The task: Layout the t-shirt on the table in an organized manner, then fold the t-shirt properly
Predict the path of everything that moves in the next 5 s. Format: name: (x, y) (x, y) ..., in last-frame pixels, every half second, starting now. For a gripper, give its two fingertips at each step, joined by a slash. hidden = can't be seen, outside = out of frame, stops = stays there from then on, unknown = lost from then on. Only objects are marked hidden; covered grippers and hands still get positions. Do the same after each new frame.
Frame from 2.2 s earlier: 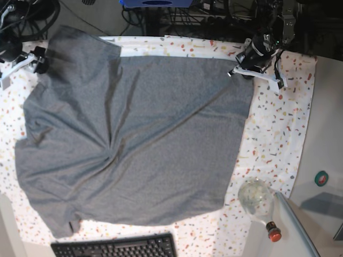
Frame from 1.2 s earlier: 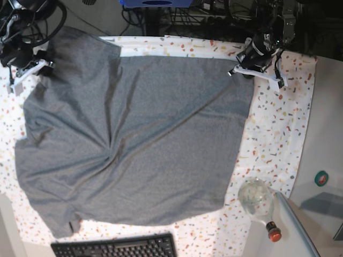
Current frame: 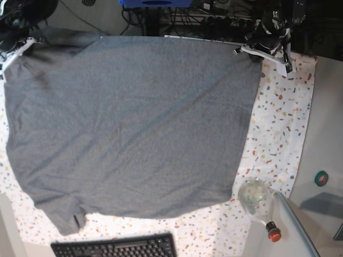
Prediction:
grey t-shirt: (123, 123) (121, 121) (119, 128) (117, 135) (117, 143) (117, 147) stops
robot's left gripper: (253, 58)/(253, 58) (252, 57)/(251, 57) (251, 60)/(251, 60) (243, 86)/(243, 86) (240, 103)/(239, 104) (240, 123)/(239, 123) (226, 131)/(226, 131) (236, 130)/(220, 139) (283, 110)/(258, 124) (307, 83)/(284, 98) (305, 83)/(282, 98)
robot's right gripper: (28, 54)/(27, 54) (20, 45)/(20, 45) (20, 46)/(20, 46) (14, 84)/(13, 84) (15, 114)/(15, 113) (25, 124)/(24, 124) (26, 128)/(26, 128) (17, 138)/(9, 134) (21, 92)/(15, 85) (18, 82)/(11, 76) (18, 90)/(10, 79)

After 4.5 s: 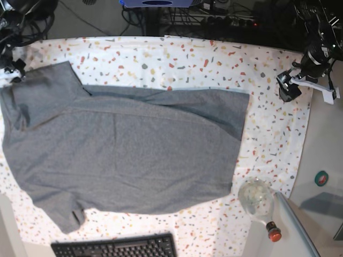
robot's left gripper: (307, 83)/(284, 98) (305, 83)/(282, 98) (305, 83)/(282, 98) (304, 82)/(281, 96) (303, 80)/(280, 94) (302, 76)/(280, 91) (284, 77)/(259, 88) (253, 96)/(228, 105) (251, 98)/(228, 109) (239, 95)/(238, 96) (239, 95)/(239, 95)
robot's right gripper: (18, 82)/(11, 76) (18, 90)/(10, 79) (20, 87)/(15, 80) (20, 84)/(20, 83) (7, 121)/(7, 120) (19, 163)/(18, 163) (15, 157)/(4, 151) (19, 128)/(7, 122) (19, 127)/(7, 121) (11, 89)/(8, 76) (4, 97)/(2, 85)

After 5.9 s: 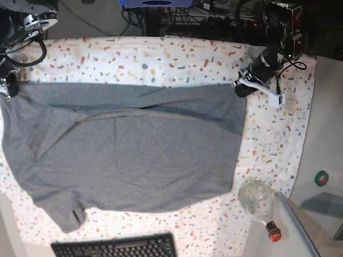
grey t-shirt: (120, 148) (125, 170) (128, 177) (116, 130) (118, 123) (120, 116) (120, 115) (120, 114) (120, 114) (120, 114) (122, 113)
robot's left gripper: (241, 92)/(240, 93) (251, 151)/(250, 151) (257, 163)/(256, 163) (253, 80)/(252, 80) (253, 71)/(252, 71) (253, 58)/(252, 58) (284, 55)/(264, 67) (288, 79)/(288, 79) (290, 73)/(290, 73) stops
robot's right gripper: (11, 94)/(11, 93) outside outside (2, 83)/(2, 82) (4, 78)/(3, 77) (9, 68)/(8, 68) outside outside outside (5, 124)/(4, 124) (1, 114)/(0, 114)

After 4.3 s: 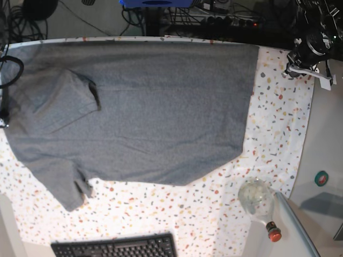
robot's left gripper: (290, 74)/(290, 74) (290, 73)/(290, 73) (289, 73)/(289, 73) (291, 68)/(291, 68) (290, 68)/(290, 68) (291, 69)/(291, 69) (290, 70)/(290, 70) (271, 122)/(271, 122) (253, 133)/(233, 143) (240, 133)/(240, 133) (243, 123)/(243, 123)
robot's right gripper: (4, 126)/outside outside (20, 98)/(19, 97) (11, 142)/(2, 133) (21, 141)/(14, 132) (29, 142)/(22, 135) (28, 139)/(28, 139) (23, 152)/(22, 152) (20, 153)/(20, 152) (21, 150)/(20, 149) (21, 149)/(20, 149)

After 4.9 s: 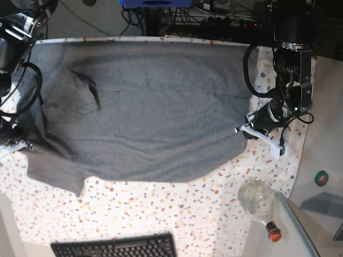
grey t-shirt: (125, 111) (121, 108) (117, 105) (114, 102) (113, 102) (113, 102) (114, 102) (120, 101) stops
robot's left gripper: (246, 135)/(245, 136) (241, 101)/(241, 101) (211, 106)/(211, 106) (210, 71)/(210, 70) (220, 69)/(200, 54) (254, 121)/(225, 114) (220, 118)/(197, 116) (226, 131)/(225, 131) (218, 120)/(218, 119) (225, 135)/(199, 113) (246, 138)/(238, 137)

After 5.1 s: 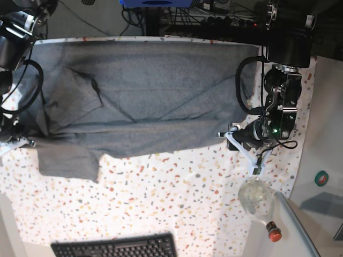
robot's left gripper: (243, 144)/(230, 144) (230, 144)/(206, 142) (222, 144)/(213, 144) (227, 142)/(210, 140) (214, 147)/(213, 146) (185, 123)/(184, 122) (191, 112)/(191, 111) (196, 120)/(185, 102) (217, 135)/(195, 128) (222, 113)/(203, 108) (219, 110)/(200, 106)

